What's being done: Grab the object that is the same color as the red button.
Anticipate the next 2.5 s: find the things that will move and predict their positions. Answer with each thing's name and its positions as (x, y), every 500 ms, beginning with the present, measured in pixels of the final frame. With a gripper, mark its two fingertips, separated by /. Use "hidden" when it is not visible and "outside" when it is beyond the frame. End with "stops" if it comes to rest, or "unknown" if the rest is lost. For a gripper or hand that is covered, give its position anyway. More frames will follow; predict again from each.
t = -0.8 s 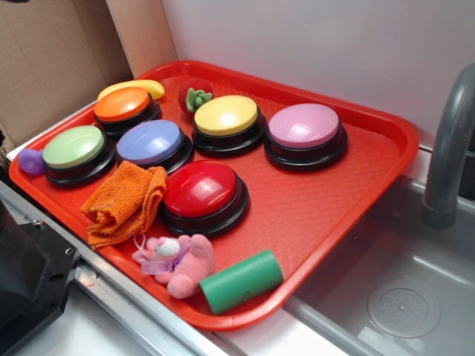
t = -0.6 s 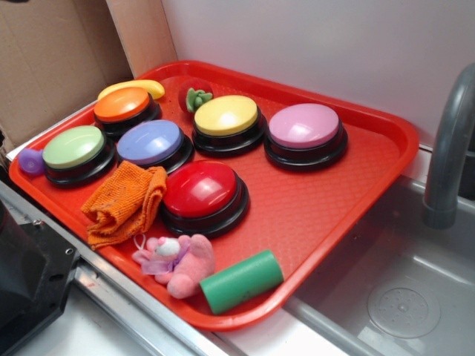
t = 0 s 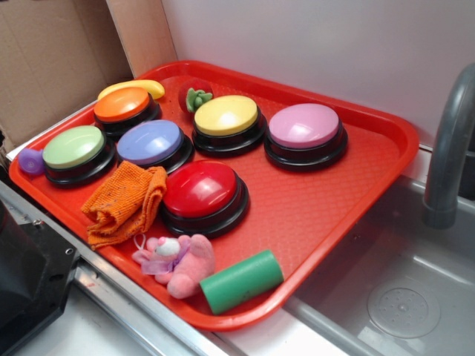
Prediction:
robot's right gripper: (8, 0)/outside (75, 14)/outside (141, 61)/(194, 41) (166, 92)/(212, 74) (177, 109)/(221, 91) (181, 109)/(211, 97)

